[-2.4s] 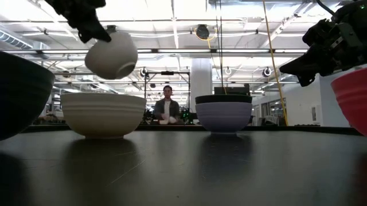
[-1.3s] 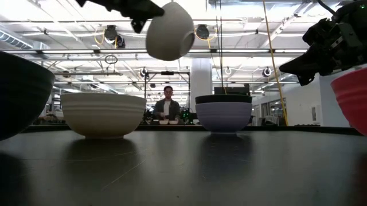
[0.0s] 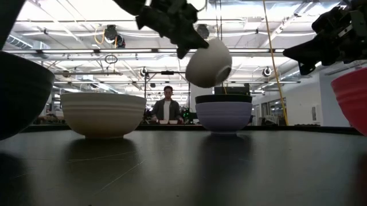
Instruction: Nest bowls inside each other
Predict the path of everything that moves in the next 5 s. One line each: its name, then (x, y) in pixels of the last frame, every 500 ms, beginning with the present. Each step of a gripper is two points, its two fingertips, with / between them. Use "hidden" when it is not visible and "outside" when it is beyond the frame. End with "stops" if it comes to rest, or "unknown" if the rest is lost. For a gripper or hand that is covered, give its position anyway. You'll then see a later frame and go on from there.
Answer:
small off-white bowl: (209, 64) (215, 73) (212, 82) (208, 88) (206, 90) (206, 90) (208, 89) (208, 91) (205, 102) stops
black bowl: (224, 109) (223, 109) (219, 108) (211, 109) (209, 109) (206, 109) (207, 109) (207, 108) (205, 109) stops
lavender bowl: (224, 117) (223, 117) (219, 116) (211, 117) (209, 117) (207, 117) (208, 117) (207, 117) (205, 117) stops
left gripper: (208, 46)/(206, 49) (216, 57)/(214, 59) (215, 69)/(213, 70) (210, 78)/(209, 78) (205, 80)/(204, 80) (202, 81)/(201, 81) (203, 80)/(203, 80) (203, 83)/(203, 82) (202, 93)/(202, 93) (204, 92)/(203, 92) (204, 90)/(203, 89)

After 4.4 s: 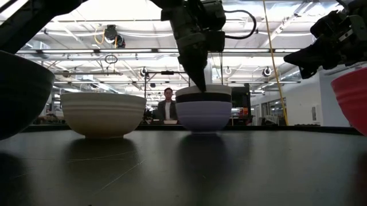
left gripper: (204, 92)/(203, 92) (204, 92)/(203, 92) (204, 83)/(205, 80) (192, 42)/(194, 42) outside outside outside (132, 37)/(130, 30) (120, 36)/(115, 27) (110, 46)/(104, 37) (108, 54)/(101, 46)
right gripper: (284, 58)/(286, 57) (284, 58)/(286, 57) (284, 58)/(286, 57) (283, 59)/(285, 58) (283, 60)/(285, 59) (283, 60)/(285, 59) (283, 60)/(285, 59) (283, 61)/(285, 59) (283, 61)/(285, 60) (286, 54)/(285, 53) (303, 42)/(295, 42)

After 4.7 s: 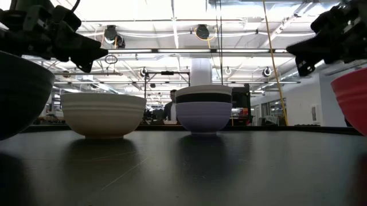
red bowl: (360, 101) (360, 101) (360, 101) (360, 101) (360, 101) (360, 101) (360, 100) (360, 96) (355, 73) (342, 36) (336, 31)
left gripper: (108, 53)/(102, 45) (108, 54)/(101, 47) (108, 56)/(101, 49) (107, 58)/(100, 50) (108, 57)/(101, 49) (108, 56)/(101, 48) (108, 56)/(101, 49) (107, 57)/(100, 50) (107, 57)/(100, 50) (107, 58)/(100, 51) (106, 61)/(99, 54)
right gripper: (288, 50)/(286, 49) (313, 37)/(301, 37) (338, 24)/(316, 26) (359, 19)/(330, 23) (362, 44)/(338, 49) (365, 69)/(346, 76) (363, 81)/(352, 86) (359, 84)/(355, 87) (350, 63)/(346, 66) (336, 26)/(332, 29) (342, 16)/(339, 19)

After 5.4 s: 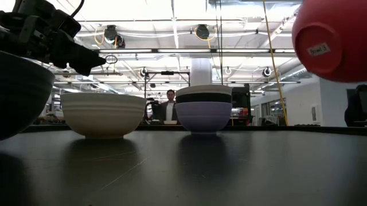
red bowl: (338, 35) (312, 41) (280, 57) (269, 45) (250, 30) (226, 35) (211, 48) (204, 58) (203, 65) (202, 70) (202, 75)
left gripper: (106, 61)/(99, 54) (107, 60)/(100, 53) (107, 60)/(100, 53) (107, 61)/(100, 53) (107, 62)/(100, 54) (106, 63)/(99, 57) (106, 65)/(99, 58) (105, 67)/(98, 60) (105, 69)/(97, 62) stops
right gripper: (346, 22)/(342, 25) (323, 35)/(320, 37) (292, 55)/(290, 57) (280, 43)/(277, 46) (259, 30)/(257, 32) (234, 35)/(233, 37) (219, 48)/(220, 50) (211, 57)/(212, 59) (207, 64)/(209, 65) (206, 69)/(208, 70) (206, 74)/(207, 74)

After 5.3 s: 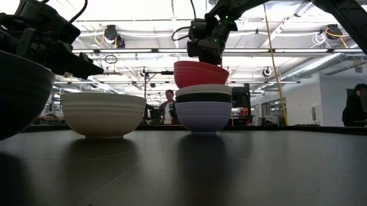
small off-white bowl: (204, 101) (204, 101) (204, 100) (210, 100) (214, 99) (213, 97) (213, 97) (211, 102) stops
black bowl: (204, 108) (204, 108) (204, 108) (210, 107) (215, 106) (213, 105) (213, 105) (211, 109) stops
lavender bowl: (204, 117) (204, 117) (204, 117) (210, 116) (214, 116) (213, 116) stops
red bowl: (201, 78) (202, 78) (204, 87) (210, 89) (213, 88) (212, 88) (213, 87) (211, 96) stops
right gripper: (205, 77)/(207, 77) (206, 77)/(208, 78) (210, 85)/(211, 85) (214, 88)/(216, 88) (214, 88)/(216, 89) (213, 92)/(214, 92) (212, 90)/(214, 90) (207, 83)/(212, 84) (210, 86)/(214, 87) (213, 89)/(217, 90) (215, 92)/(219, 92)

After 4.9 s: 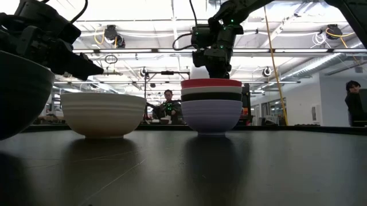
right gripper: (216, 92)/(220, 93) (215, 90)/(219, 91) (214, 89)/(218, 90) (214, 88)/(218, 89) (213, 88)/(217, 89) (212, 87)/(216, 89) (212, 80)/(215, 80) (225, 74)/(228, 73) (243, 68)/(246, 68) (258, 68)/(260, 68) (264, 77)/(266, 76)

